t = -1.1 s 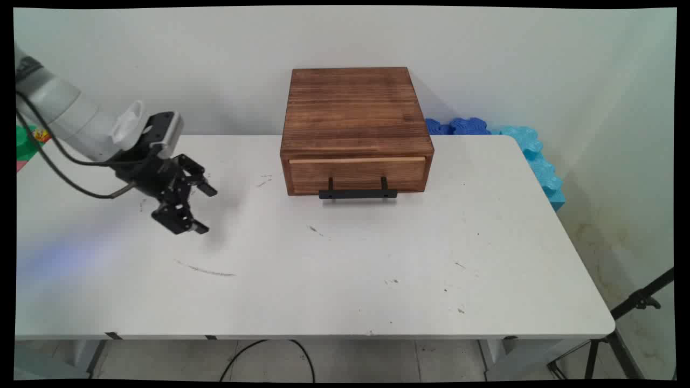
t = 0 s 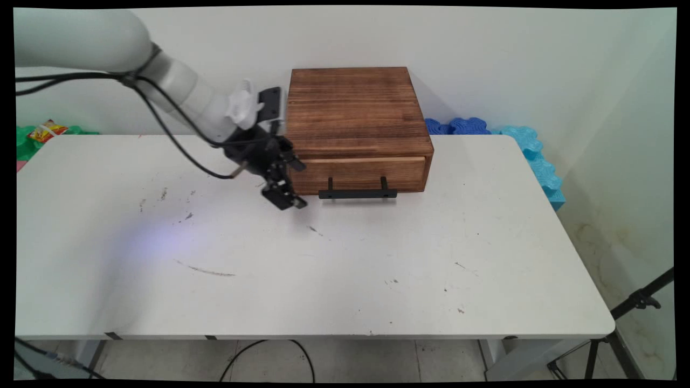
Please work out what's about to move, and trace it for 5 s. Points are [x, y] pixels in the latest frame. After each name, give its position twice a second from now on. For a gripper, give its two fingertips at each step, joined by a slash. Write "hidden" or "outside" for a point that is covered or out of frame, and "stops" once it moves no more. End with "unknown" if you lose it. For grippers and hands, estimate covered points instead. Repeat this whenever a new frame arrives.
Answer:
wooden drawer with black handle: [357, 168] [357, 168] [357, 168] [357, 168] [357, 168] [357, 170] [358, 174] [359, 181] [361, 188] [362, 196] [365, 204]
yellow snack packet: hidden hidden hidden hidden hidden hidden hidden hidden [345, 153] [346, 161] [346, 169]
red, white and black snack packet: hidden hidden hidden hidden hidden hidden hidden [390, 160] [391, 167] [393, 179] [395, 189]
blue snack packet: hidden hidden hidden hidden hidden hidden hidden hidden [344, 176] [345, 185] [345, 196]
black robot gripper: [303, 167]/[305, 204] [333, 167]/[338, 203] [349, 170]/[356, 207] [354, 177]/[360, 213] [357, 186]/[364, 221] [359, 192]/[368, 227] [361, 200]/[370, 235] [360, 211]/[369, 248] [358, 224]/[366, 264] [356, 239]/[365, 283] [361, 254]/[370, 301]

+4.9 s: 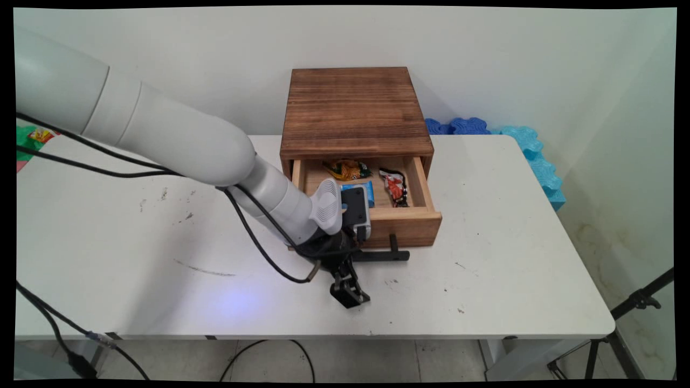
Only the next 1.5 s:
wooden drawer with black handle: [364, 203] [365, 210] [367, 217] [368, 224]
yellow snack packet: [346, 168] [347, 177] [348, 186] [348, 195]
red, white and black snack packet: [395, 188] [397, 199] [399, 209] [401, 219]
blue snack packet: [345, 195] [346, 205] [347, 216] [347, 226]
black robot gripper: [360, 252]/[369, 299] [367, 267]/[377, 316] [370, 282]/[380, 332] [373, 296]/[383, 349]

